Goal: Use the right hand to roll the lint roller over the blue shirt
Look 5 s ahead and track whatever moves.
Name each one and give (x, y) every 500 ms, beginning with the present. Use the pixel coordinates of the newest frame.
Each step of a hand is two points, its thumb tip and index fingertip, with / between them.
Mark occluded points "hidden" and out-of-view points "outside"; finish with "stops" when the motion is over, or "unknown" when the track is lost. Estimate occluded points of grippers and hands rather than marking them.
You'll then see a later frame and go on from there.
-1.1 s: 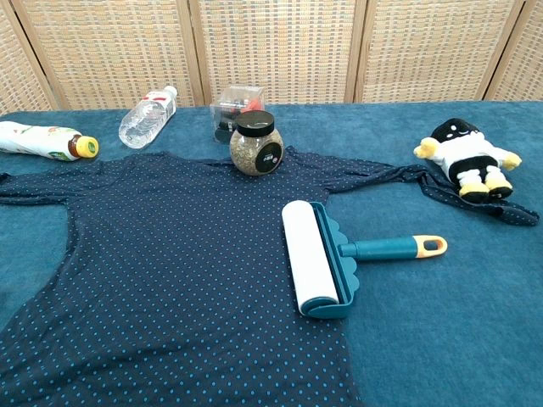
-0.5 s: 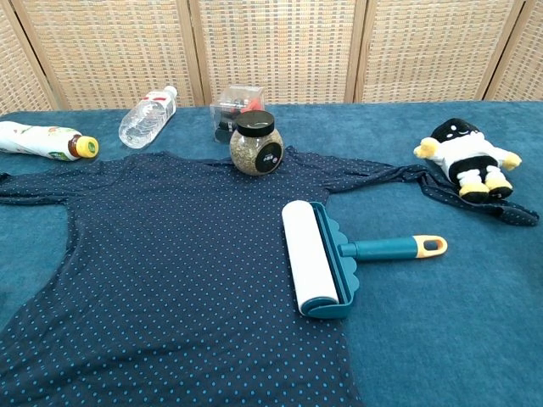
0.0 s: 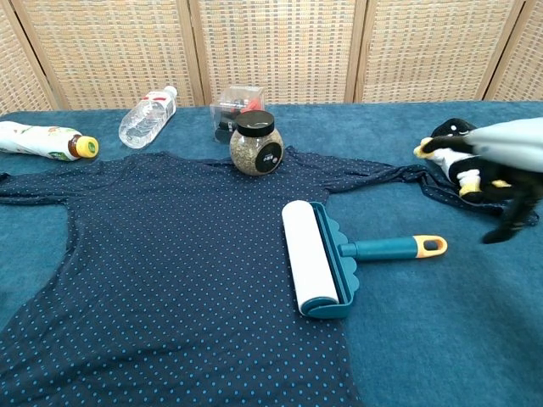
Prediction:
teal and white lint roller: (338, 256) (338, 256) (338, 256) (334, 249) (311, 233) (261, 218) (211, 235) (245, 232) (296, 214) (272, 228) (214, 258)
right robot hand: (485, 240)/(423, 149) (384, 256)/(353, 209) (385, 264)/(361, 231) (377, 252)/(363, 231) (356, 227)/(342, 208) (304, 199)/(286, 182) (243, 221)/(227, 203) (274, 221)/(257, 202) (325, 206)/(309, 187) (301, 220)/(285, 200) (245, 247)/(228, 229)

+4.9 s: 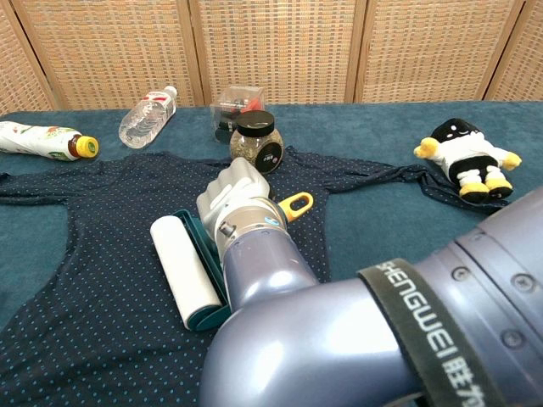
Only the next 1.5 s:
teal and white lint roller: (216, 258) (246, 244) (312, 217) (335, 209)
right robot hand: (246, 247)/(230, 228) (275, 235)/(259, 216) (343, 209)/(327, 191) (368, 203)/(353, 185)

